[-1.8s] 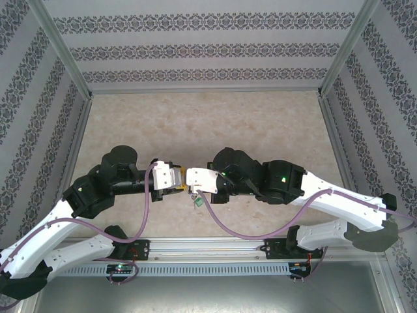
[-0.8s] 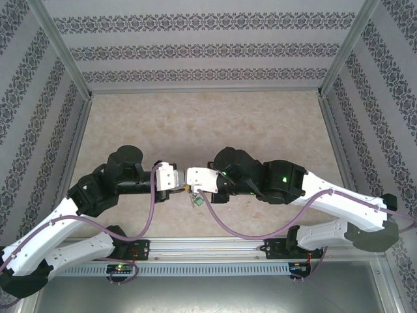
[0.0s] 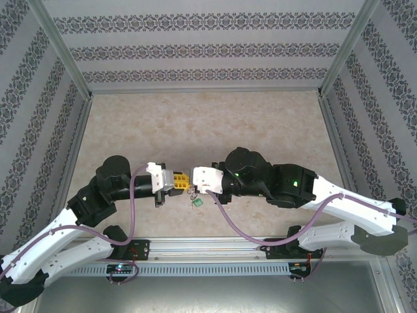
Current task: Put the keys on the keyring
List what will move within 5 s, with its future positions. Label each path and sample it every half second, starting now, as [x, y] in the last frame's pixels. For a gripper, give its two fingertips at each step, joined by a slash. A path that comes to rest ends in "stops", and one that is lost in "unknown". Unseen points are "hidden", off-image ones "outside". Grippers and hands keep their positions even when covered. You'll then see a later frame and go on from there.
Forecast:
metal keyring plate with rings: [192, 182] [190, 187] [188, 185] stops
key with green tag: [196, 203] [198, 200] [192, 200] stops
robot's left gripper: [192, 183]/[192, 183] [194, 178]/[195, 183] [191, 181]/[191, 181] [191, 182]/[191, 182] [192, 178]/[192, 179] [189, 181]/[189, 182] [191, 179]/[191, 179] [186, 175]/[187, 184] [184, 173]/[185, 180] [189, 175]/[189, 180] [190, 180]/[190, 180]

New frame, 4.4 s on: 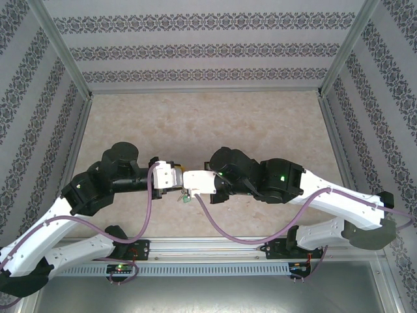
metal keyring plate with rings: [184, 184] [185, 184] [188, 183] [193, 183] [192, 184] [190, 186] [192, 184] [189, 176] [185, 167] [185, 167] [184, 175]
key with green tag: [186, 199] [189, 200] [189, 201] [196, 197] [193, 197] [190, 198] [199, 195] [192, 182] [182, 168] [174, 165] [185, 190]
robot's left gripper: [188, 174]/[189, 180] [190, 180]/[190, 180] [190, 179]/[190, 180] [189, 178]/[189, 178] [188, 177]/[188, 177] [188, 177]/[188, 178] [187, 177]/[187, 178] [187, 177]/[187, 178] [175, 171]/[179, 177] [161, 163]/[169, 169] [159, 163]/[170, 171]
robot's right gripper: [196, 182]/[196, 181] [197, 183]/[197, 182] [196, 183]/[196, 177] [200, 180]/[201, 173] [198, 188]/[200, 175] [192, 187]/[195, 175] [196, 177]/[196, 177] [195, 169]/[195, 168] [190, 151]/[190, 150] [186, 155]/[186, 155] [187, 170]/[188, 170]

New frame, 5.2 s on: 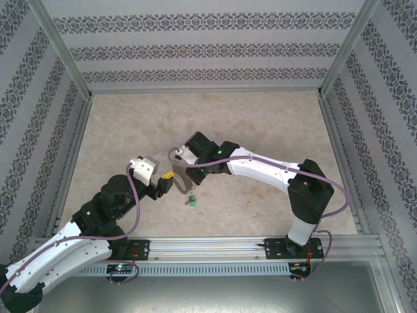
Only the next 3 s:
metal keyring plate with rings: [182, 177] [189, 179] stops
robot's left gripper: [157, 161]/[172, 172] [156, 159]/[179, 171] [154, 159]/[178, 169] [150, 162]/[174, 168] [120, 147]/[146, 146] [106, 154]/[130, 150] [120, 151]/[142, 150]
robot's right gripper: [190, 173]/[190, 173] [204, 186]/[204, 185] [211, 192]/[216, 188] [215, 169]/[235, 158] [270, 152]/[294, 152] [268, 149]/[290, 149] [271, 142]/[293, 143]

